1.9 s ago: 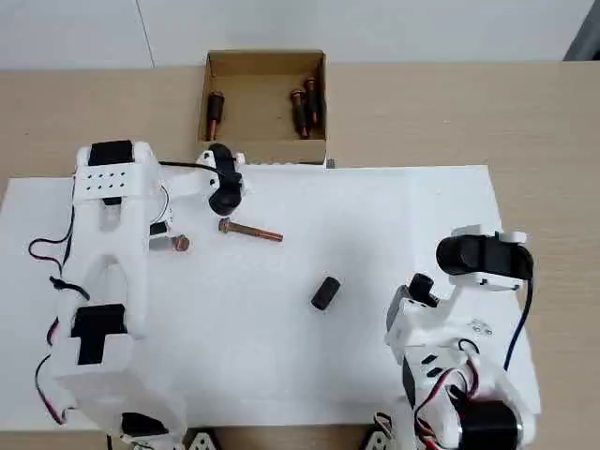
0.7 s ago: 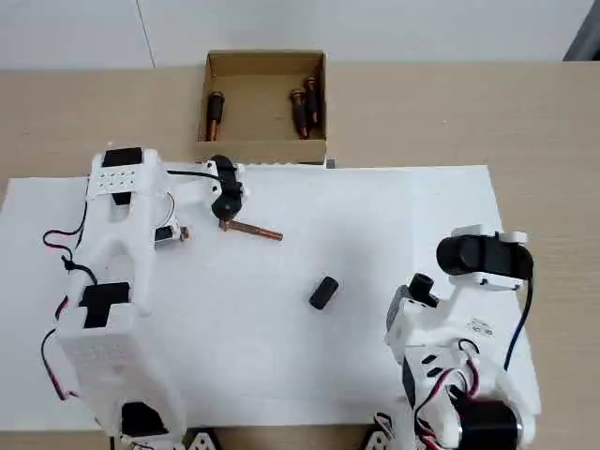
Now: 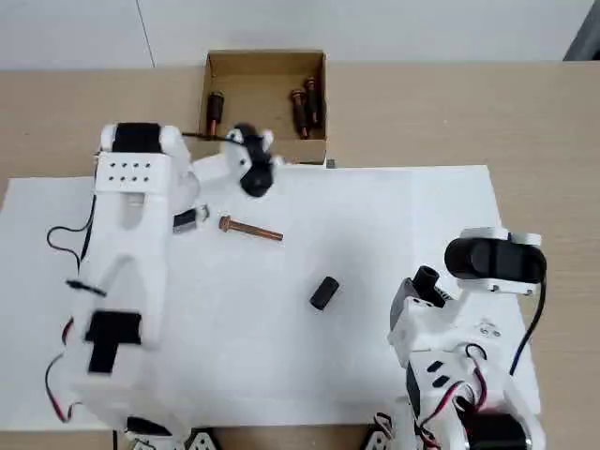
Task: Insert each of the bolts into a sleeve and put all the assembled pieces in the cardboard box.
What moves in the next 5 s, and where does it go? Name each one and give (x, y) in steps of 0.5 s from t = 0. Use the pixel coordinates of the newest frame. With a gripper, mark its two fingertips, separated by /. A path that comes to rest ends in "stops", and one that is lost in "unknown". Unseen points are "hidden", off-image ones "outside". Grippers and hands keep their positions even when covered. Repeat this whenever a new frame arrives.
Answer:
copper bolt: (180, 219) (219, 187) (214, 204) (211, 223) (223, 238) (245, 247) (259, 252) (265, 256) (271, 264) (281, 287) (289, 285)
black sleeve: (427, 284) (419, 293) (395, 281) (358, 270) (313, 277) (289, 289) (288, 290) (291, 288) (291, 288) (287, 290) (288, 283)
left gripper: (189, 211)/(191, 221) (221, 175)/(232, 183) (208, 188)/(221, 193) (195, 205)/(212, 204) (202, 223)/(221, 218) (222, 233)/(242, 228) (237, 238)/(256, 232) (245, 242)/(265, 238) (251, 249)/(272, 246) (264, 272)/(284, 275) (260, 265)/(289, 280)
right gripper: (409, 278)/(436, 286) (397, 290)/(426, 292) (378, 277)/(403, 277) (342, 269)/(367, 266) (298, 280)/(321, 270) (275, 294)/(296, 277) (274, 291)/(294, 275) (276, 286)/(296, 270) (276, 286)/(296, 270) (276, 290)/(294, 273) (278, 289)/(298, 270)

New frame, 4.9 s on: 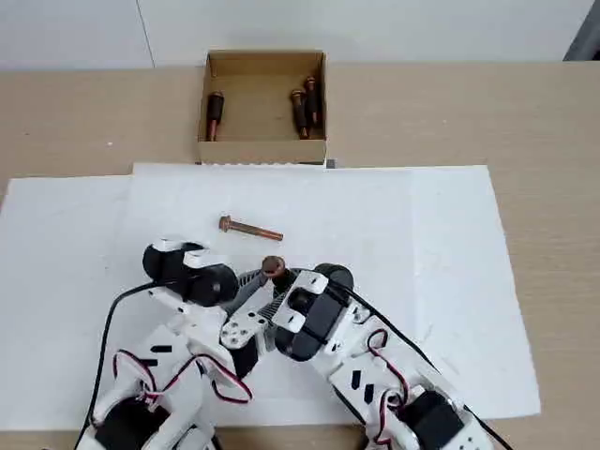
copper bolt: (286, 285) (299, 286) hidden hidden (311, 115) (297, 86) hidden hidden hidden hidden hidden
black sleeve: (285, 283) (298, 283) (340, 270) (339, 198) (311, 113) (296, 83) hidden hidden hidden hidden hidden
left gripper: (266, 270)/(293, 286) (235, 245)/(271, 254) (192, 239)/(209, 242) (177, 238)/(187, 240) stops
right gripper: (276, 290)/(295, 271) (285, 286)/(307, 266) (325, 274)/(348, 260) (325, 202)/(348, 192) (299, 116)/(322, 108) (284, 93)/(306, 85) (280, 107)/(301, 97) (276, 120)/(297, 110) (270, 125)/(298, 109) (276, 124)/(306, 106) (290, 118)/(320, 102)

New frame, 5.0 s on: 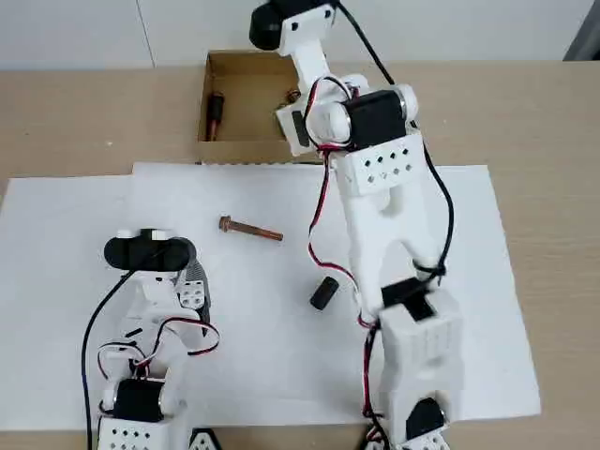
copper bolt: (250, 230) (250, 230) (250, 230) (250, 230) (250, 230) (250, 230) (250, 230) (250, 230) (245, 228) (238, 226) (237, 227)
black sleeve: (324, 292) (324, 292) (324, 292) (324, 292) (324, 292) (324, 292) (324, 292) hidden hidden hidden (327, 271)
white paper sheet: (265, 283) (265, 283) (265, 283) (265, 283) (265, 283) (265, 283) (265, 283) (265, 283) (260, 282) (252, 280) (251, 280)
right gripper: (290, 118)/(320, 102) (314, 176)/(345, 160) (311, 254)/(343, 239) (308, 281)/(342, 266) (313, 286)/(346, 275) (313, 294)/(348, 290) (310, 294)/(346, 296) (306, 293)/(340, 300) (303, 291)/(332, 300) (304, 287)/(327, 295) (311, 276)/(337, 277)

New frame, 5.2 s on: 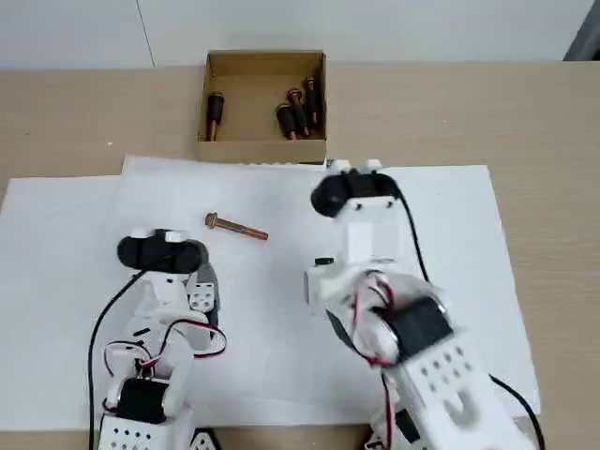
copper bolt: (236, 227) (236, 227) (236, 227) (236, 227) (236, 227) (236, 227) (236, 227) (236, 227) (235, 228) (229, 231) (235, 192)
black sleeve: (327, 271) (369, 272) (405, 280) (407, 281) (411, 279) (417, 276) (423, 273) stops
left gripper: (191, 241)/(202, 244) (194, 242)/(204, 245) (195, 243)/(205, 245) (170, 219)/(181, 220) (176, 216)/(189, 214) (192, 221)/(208, 214) (208, 225)/(227, 214) (212, 228)/(236, 216) (210, 234)/(233, 223) (211, 232)/(227, 223) (218, 189)/(233, 180)
right gripper: (314, 272)/(340, 270) (351, 270)/(379, 268) (386, 274)/(415, 276) (391, 274)/(418, 277) (395, 271)/(422, 274) (401, 267)/(427, 271) (408, 263)/(433, 269) stops

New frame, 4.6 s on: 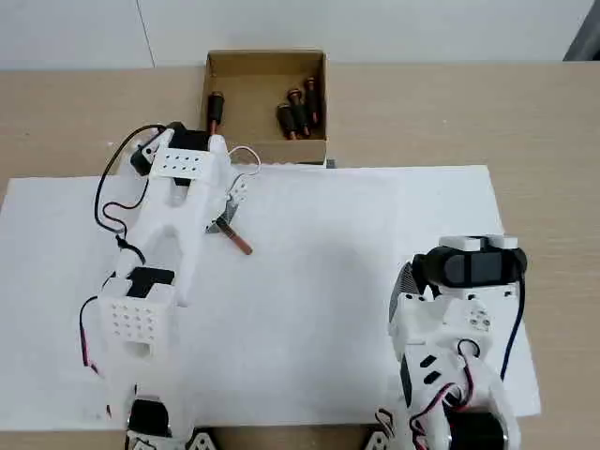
copper bolt: (228, 232) (237, 183) (246, 134) (226, 117) (199, 109) (157, 168) (156, 233) (185, 252) (210, 252) (235, 252) (248, 250)
black sleeve: (424, 273) (423, 274) (423, 275) (423, 275) (423, 275) (421, 277) (418, 278) (367, 278) (333, 283) (299, 288) (285, 288)
left gripper: (212, 232)/(226, 222) (220, 178)/(234, 169) (228, 124)/(243, 117) (205, 99)/(226, 93) (174, 81)/(203, 78) (133, 145)/(164, 141) (136, 211)/(160, 205) (170, 233)/(190, 227) (191, 235)/(212, 228) (213, 237)/(233, 229) (224, 236)/(244, 228)
right gripper: (409, 262)/(434, 268) (408, 264)/(434, 269) (407, 265)/(433, 270) (407, 265)/(433, 270) (407, 265)/(433, 270) (406, 268)/(431, 272) (403, 268)/(428, 273) (352, 273)/(377, 270) (319, 282)/(342, 272) (286, 291)/(308, 275) (272, 292)/(292, 272)

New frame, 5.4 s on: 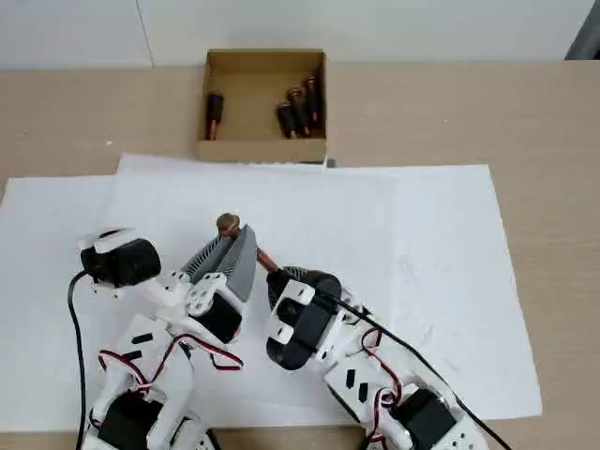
copper bolt: (251, 247) (252, 247) (263, 253) (258, 249) (263, 252) (265, 251) (268, 255) (275, 261) (289, 274) (299, 278) (313, 269)
black sleeve: (283, 285) (286, 283) (286, 285) (292, 279) (292, 280) (292, 280) (292, 281) (292, 281) (292, 276) (297, 273) (311, 264)
left gripper: (227, 233)/(247, 225) (228, 233)/(247, 225) (240, 239)/(261, 231) (233, 235)/(254, 227) (240, 237)/(262, 230) (242, 234)/(263, 227) (248, 240)/(269, 233) (254, 245)/(277, 241) (266, 256)/(296, 260) (233, 240)/(276, 244) (198, 219)/(232, 217)
right gripper: (270, 290)/(290, 267) (273, 287)/(292, 266) (273, 288)/(293, 267) (278, 285)/(299, 263) (279, 286)/(300, 264) (279, 286)/(300, 265) (278, 287)/(298, 265) (279, 286)/(298, 264) (280, 281)/(300, 258) (285, 277)/(305, 255) (300, 267)/(320, 247)

